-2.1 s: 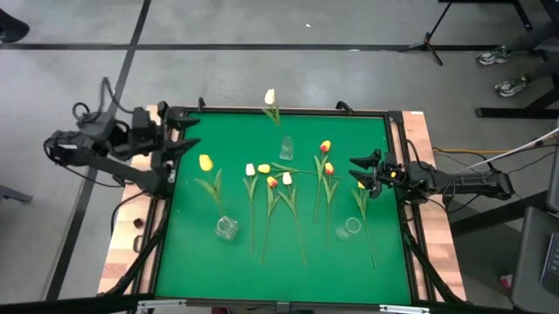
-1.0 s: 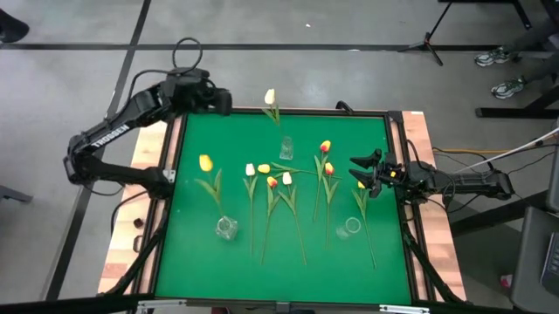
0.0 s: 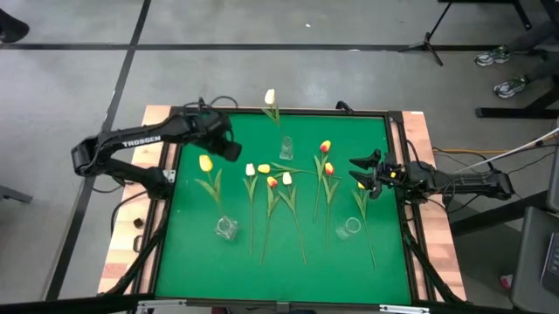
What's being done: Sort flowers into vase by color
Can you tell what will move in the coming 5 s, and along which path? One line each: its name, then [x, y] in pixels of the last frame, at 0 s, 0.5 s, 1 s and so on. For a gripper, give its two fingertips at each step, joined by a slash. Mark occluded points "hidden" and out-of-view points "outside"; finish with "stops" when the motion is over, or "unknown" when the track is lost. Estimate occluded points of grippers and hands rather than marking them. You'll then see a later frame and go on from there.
yellow tulip: [213, 189] [213, 192] [211, 201] stops
robot's left gripper: [228, 152]/[229, 152] [244, 173]/[244, 173] [255, 184]/[256, 184] [260, 191]/[260, 191] [258, 158]/[258, 159] [224, 149]/[224, 150] [238, 166]/[238, 167] [246, 173]/[246, 173] [250, 181]/[251, 182] [250, 185]/[250, 185] [248, 186]/[252, 187]

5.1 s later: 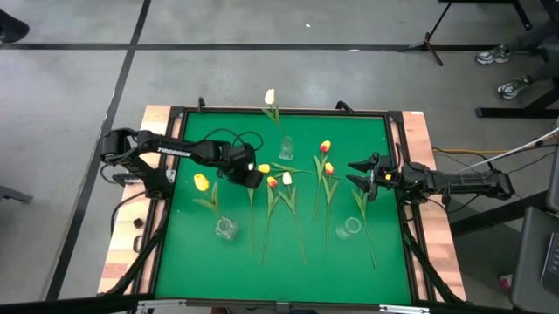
white tulip: [252, 199] [252, 199] [252, 199] [252, 199] [252, 199] [251, 199] [252, 198] [257, 197] [262, 190] [273, 171] [281, 129]
robot's left gripper: [247, 184]/[253, 186] [247, 182]/[255, 184] [246, 184]/[254, 186] [246, 193]/[254, 195] [248, 193]/[255, 194] [251, 191]/[253, 192] [256, 192]/[256, 192] [260, 190]/[260, 190] [264, 184]/[264, 184] [277, 166]/[277, 166] [282, 122]/[282, 122]

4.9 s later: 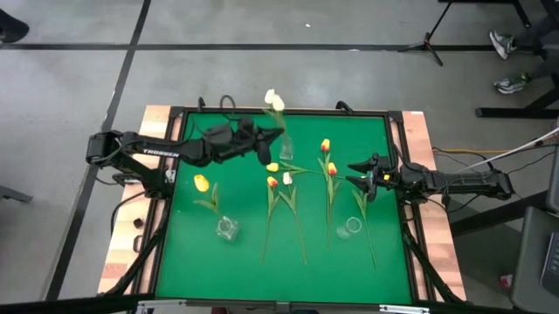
white tulip: [281, 131] [279, 123] [278, 116] [281, 116] [279, 113] [278, 122] stops
robot's left gripper: [283, 130]/[283, 130] [279, 113]/[279, 113] [278, 108]/[278, 108] [282, 111]/[282, 111] [279, 108]/[281, 110] [278, 111]/[282, 116] [272, 109]/[278, 115] [267, 112]/[273, 118] [261, 115]/[269, 122] [262, 121]/[270, 129] [254, 126]/[262, 133]
robot's right gripper: [346, 177]/[348, 166] [346, 175]/[349, 165] [346, 175]/[349, 165] [346, 175]/[349, 165] [346, 175]/[349, 165] [346, 175]/[349, 165] [347, 172]/[349, 163] [351, 164]/[353, 155] [351, 166]/[352, 157] [348, 162]/[351, 155] [318, 170]/[325, 161]

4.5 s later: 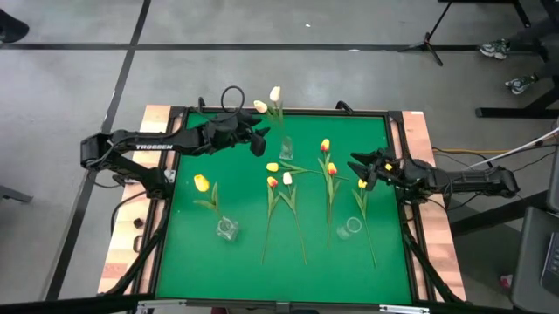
white tulip: [294, 209] [294, 209] [294, 209] [294, 209] [294, 209] [296, 209] [304, 207] [304, 204] [302, 181] [302, 153] [301, 133]
red and yellow tulip: [270, 211] [270, 211] [270, 211] [270, 211] [270, 211] [270, 211] [270, 211] [267, 211] [263, 211] [258, 210] [255, 210]
robot's left gripper: [262, 121]/[270, 129] [254, 126]/[262, 133] [244, 127]/[252, 134] [244, 127]/[252, 134] [244, 127]/[252, 134] [244, 127]/[252, 134] [244, 127]/[252, 134] [244, 128]/[252, 134] [243, 127]/[252, 133] [246, 127]/[254, 134] [240, 115]/[247, 124]
robot's right gripper: [348, 162]/[351, 155] [318, 170]/[325, 161] [295, 190]/[304, 182] [289, 192]/[299, 185] [287, 194]/[296, 187] [288, 192]/[295, 187] [289, 191]/[292, 189] [285, 189]/[286, 188] [274, 181]/[275, 181] [282, 148]/[283, 148] [308, 110]/[308, 109]

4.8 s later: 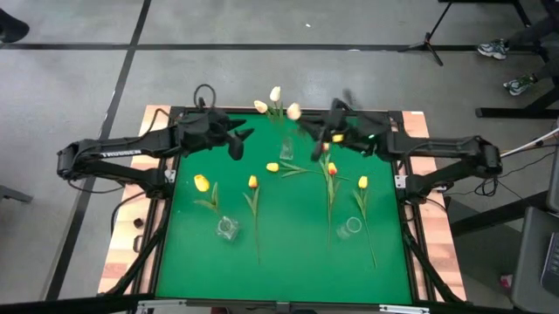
white tulip: [302, 136] [300, 130] [298, 123] [295, 118] [288, 122] [281, 122] [277, 120] stops
robot's left gripper: [246, 121]/[253, 129] [235, 112]/[241, 122] [235, 113]/[242, 122] [235, 113]/[242, 123] [235, 113]/[242, 122] [235, 115]/[242, 124] [235, 117]/[241, 127] stops
robot's right gripper: [296, 120]/[296, 119] [315, 102]/[315, 101] [312, 98]/[312, 97] [301, 102]/[301, 101] [293, 109]/[296, 103] [296, 111]/[303, 99] [322, 121]/[331, 110] [335, 130]/[347, 123] [344, 139]/[356, 133] [353, 147]/[365, 141] [349, 146]/[361, 141]

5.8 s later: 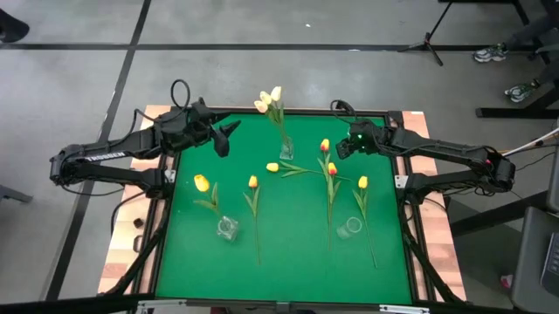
robot's left gripper: [232, 112]/[240, 121] [226, 105]/[235, 113] [225, 103]/[234, 111] [225, 103]/[234, 111] [225, 103]/[234, 111] [225, 106]/[234, 113] stops
robot's right gripper: [341, 142]/[353, 137] [337, 142]/[348, 136] [336, 141]/[347, 135] [336, 139]/[347, 134] [336, 139]/[347, 134] [336, 140]/[347, 135] [328, 146]/[338, 139] [317, 152]/[324, 143] [298, 159]/[303, 147] [296, 169]/[299, 157] [298, 174]/[300, 163]

